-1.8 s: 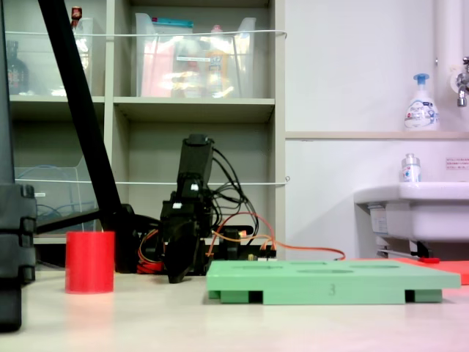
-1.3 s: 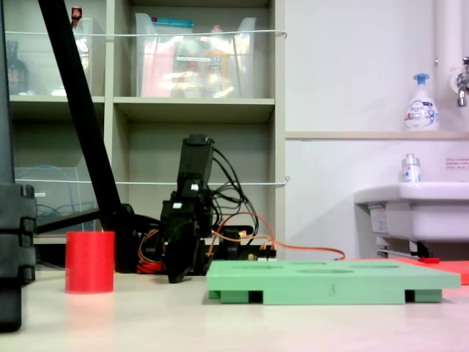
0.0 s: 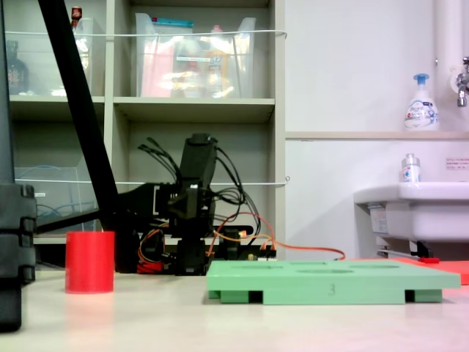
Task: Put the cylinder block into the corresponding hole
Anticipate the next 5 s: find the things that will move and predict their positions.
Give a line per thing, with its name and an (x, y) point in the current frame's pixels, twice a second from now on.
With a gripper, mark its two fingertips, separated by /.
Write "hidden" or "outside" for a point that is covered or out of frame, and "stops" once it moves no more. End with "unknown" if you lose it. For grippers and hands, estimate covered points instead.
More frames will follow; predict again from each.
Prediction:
red cylinder block: (90, 262) (90, 262) (90, 262) (90, 262) (88, 262) (87, 262) (90, 262) (99, 251) (104, 257) (170, 243) (251, 223)
black robot gripper: (111, 201)/(101, 211) (114, 220)/(92, 225) (116, 239)/(83, 239) (114, 252)/(72, 249) (106, 253)/(62, 250) (105, 250)/(60, 248) (108, 249)/(63, 246) (116, 239)/(71, 235) (121, 244)/(77, 240) (189, 230)/(146, 227) (273, 211)/(230, 207)

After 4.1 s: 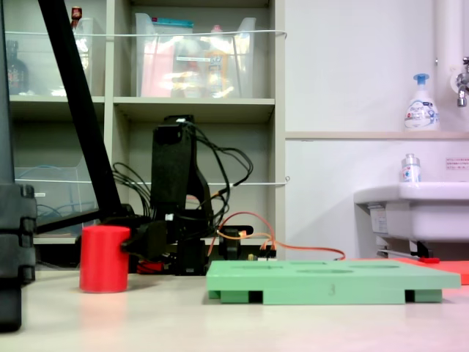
red cylinder block: (105, 259) (186, 239) (267, 219) (349, 199) (367, 221) (374, 234) (377, 247) (375, 257) (374, 261) stops
black robot gripper: (122, 246)/(78, 242) (206, 227)/(163, 223) (289, 208)/(247, 203) (373, 188)/(331, 184) (391, 210)/(353, 205) (395, 221)/(362, 218) (395, 231)/(367, 231) (389, 238)/(364, 241) (371, 243)/(351, 247) (311, 214)/(299, 216) (221, 197)/(215, 198)

